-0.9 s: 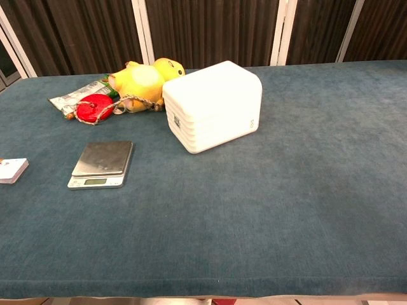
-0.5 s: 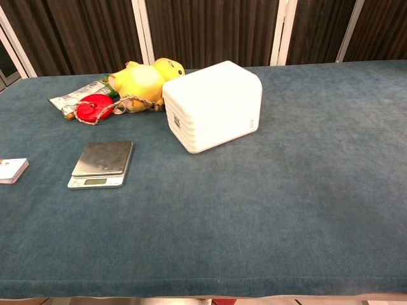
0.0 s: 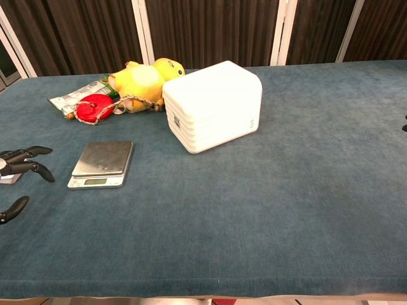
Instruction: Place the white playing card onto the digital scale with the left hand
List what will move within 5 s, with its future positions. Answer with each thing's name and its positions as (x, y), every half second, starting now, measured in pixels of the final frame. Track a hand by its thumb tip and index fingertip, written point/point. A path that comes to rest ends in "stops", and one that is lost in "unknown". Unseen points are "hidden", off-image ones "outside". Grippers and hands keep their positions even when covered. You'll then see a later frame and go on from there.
deck of white playing cards: (4, 171) (4, 171) (4, 171) (4, 171) (4, 171) (4, 171) (4, 171) (4, 171) (3, 169) (27, 151) (78, 144)
left robot hand: (27, 198)/(53, 181) (46, 194)/(68, 176) (51, 198)/(74, 181) (52, 200)/(75, 184) (56, 200)/(79, 183) (45, 180)/(69, 148) (17, 174)/(38, 132) (0, 184)/(11, 148) (0, 182)/(14, 155) (25, 164)/(40, 140) (76, 157)/(92, 132)
right robot hand: (406, 172)/(403, 128) (406, 172)/(401, 128) (406, 173)/(398, 130) (406, 172)/(401, 128) (406, 172)/(401, 128) (406, 172)/(401, 128) (406, 173)/(399, 130) (406, 179)/(394, 136) (406, 182)/(390, 140) (406, 187)/(385, 145) (406, 186)/(386, 144)

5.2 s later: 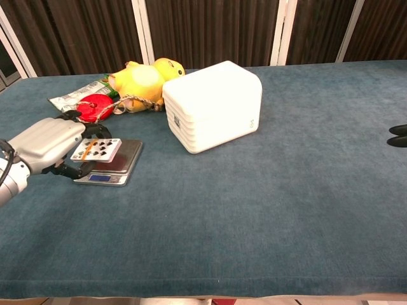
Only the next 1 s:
deck of white playing cards: (96, 151) (107, 154) (107, 154)
left robot hand: (93, 164)/(109, 139) (104, 168)/(121, 121) outside
right robot hand: (406, 184)/(388, 142) (406, 176)/(397, 133) outside

